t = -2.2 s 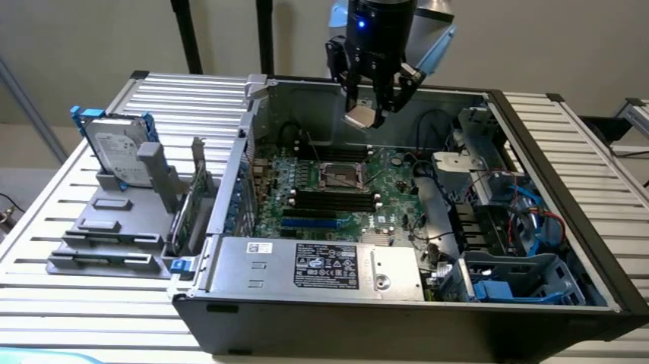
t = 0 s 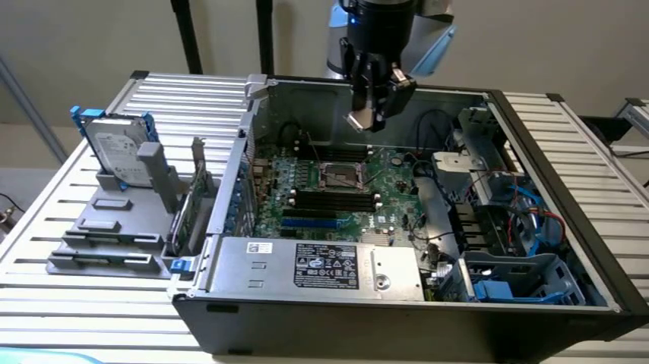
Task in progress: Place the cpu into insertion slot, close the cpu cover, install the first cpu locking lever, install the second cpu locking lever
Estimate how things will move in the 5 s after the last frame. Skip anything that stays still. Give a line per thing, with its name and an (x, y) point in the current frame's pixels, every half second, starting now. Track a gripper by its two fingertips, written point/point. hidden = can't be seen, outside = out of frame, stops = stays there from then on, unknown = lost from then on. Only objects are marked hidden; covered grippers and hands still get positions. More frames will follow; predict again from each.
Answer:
gripper: (375, 128)/(360, 111) (375, 129)/(361, 112) (374, 130)/(363, 113) (374, 130)/(364, 113) (372, 132)/(366, 114) (371, 133)/(367, 115) (365, 133)/(362, 115) (361, 133)/(358, 116) (359, 134)/(356, 117) (357, 136)/(355, 120) (356, 140)/(354, 123)

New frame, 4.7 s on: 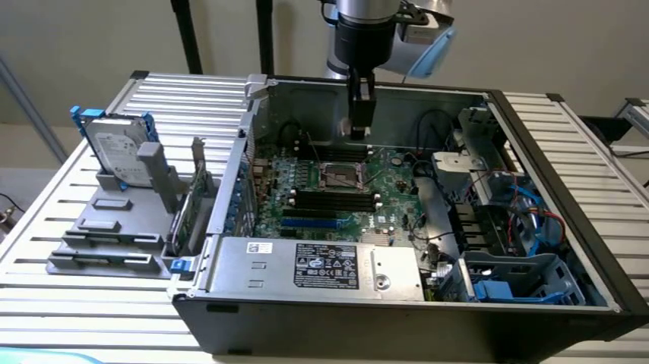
silver square CPU: (356, 126) (354, 130) (353, 133) (352, 136) (351, 140) (350, 144) (349, 148) (348, 151) (348, 155) (347, 158) (346, 161)
gripper: (357, 138)/(354, 121) (355, 141)/(353, 125) (354, 144)/(352, 127) (353, 147)/(352, 131) (353, 151)/(351, 135) (352, 155)/(350, 139) (351, 159)/(350, 143) (350, 163)/(349, 147) (350, 168)/(348, 152) (349, 172)/(348, 156) (348, 175)/(347, 158)

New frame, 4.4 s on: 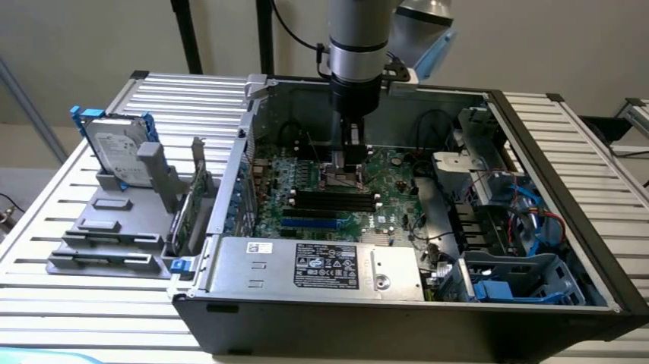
silver square CPU: (347, 158) (347, 161) (346, 163) (346, 165) (345, 166) (345, 168) stops
gripper: (349, 172)/(348, 155) (349, 174)/(347, 158) (348, 176)/(346, 159) (347, 177)/(346, 161) (346, 178)/(345, 161) (346, 180)/(345, 163) (345, 181)/(344, 164) stops

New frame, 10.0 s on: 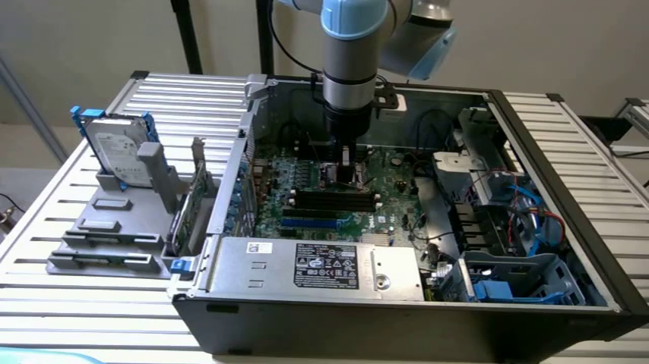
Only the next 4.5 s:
gripper: (343, 187)/(343, 170) (343, 187)/(342, 170) (342, 187)/(342, 170) (342, 187)/(342, 170) (342, 188)/(342, 168) (343, 183)/(343, 163) (341, 177)/(341, 160) (333, 172)/(333, 163) (322, 168)/(322, 167) (320, 167)/(320, 167)

